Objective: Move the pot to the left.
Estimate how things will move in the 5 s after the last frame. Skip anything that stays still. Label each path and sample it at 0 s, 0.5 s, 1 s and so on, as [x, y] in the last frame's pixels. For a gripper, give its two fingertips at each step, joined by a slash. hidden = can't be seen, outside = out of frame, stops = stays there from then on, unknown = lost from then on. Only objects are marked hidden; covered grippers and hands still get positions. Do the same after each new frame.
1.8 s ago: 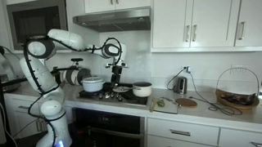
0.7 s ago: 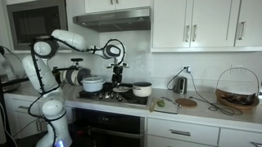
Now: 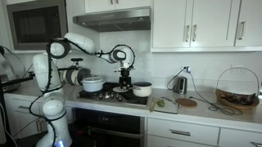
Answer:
gripper: [127, 90]/[122, 89] [132, 91]/[126, 90] [135, 90]/[128, 90] [137, 90]/[129, 89] [138, 90]/[131, 89] [136, 90]/[132, 90] [136, 90]/[133, 90] [136, 90]/[132, 90] [135, 90]/[132, 90] [135, 90]/[131, 90] [133, 90]/[130, 89]

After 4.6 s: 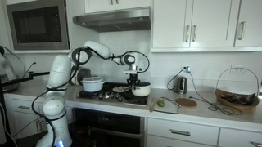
cream saucepan: [140, 89] [139, 88] [137, 88] [135, 88] stops
gripper: [135, 90]/[131, 90] [133, 90]/[130, 89] [131, 90]/[128, 89] [129, 90]/[126, 89] [127, 90]/[124, 89] [126, 89]/[122, 88] [126, 88]/[120, 87] [129, 86]/[121, 84] [131, 79]/[123, 78] [133, 78]/[125, 77] [132, 82]/[124, 80]

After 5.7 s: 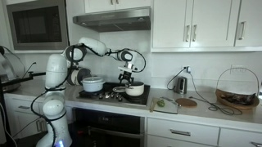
gripper: [128, 88]/[120, 85] [127, 89]/[119, 86] [125, 89]/[118, 87] [125, 90]/[120, 88] [126, 90]/[122, 89] [127, 90]/[125, 89] [126, 90]/[124, 89] [125, 90]/[124, 89] stops

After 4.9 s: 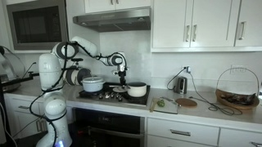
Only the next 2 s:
gripper: [123, 89]/[123, 88] [123, 89]/[122, 88] [124, 88]/[122, 86] [125, 85]/[123, 83] [127, 77]/[125, 75]

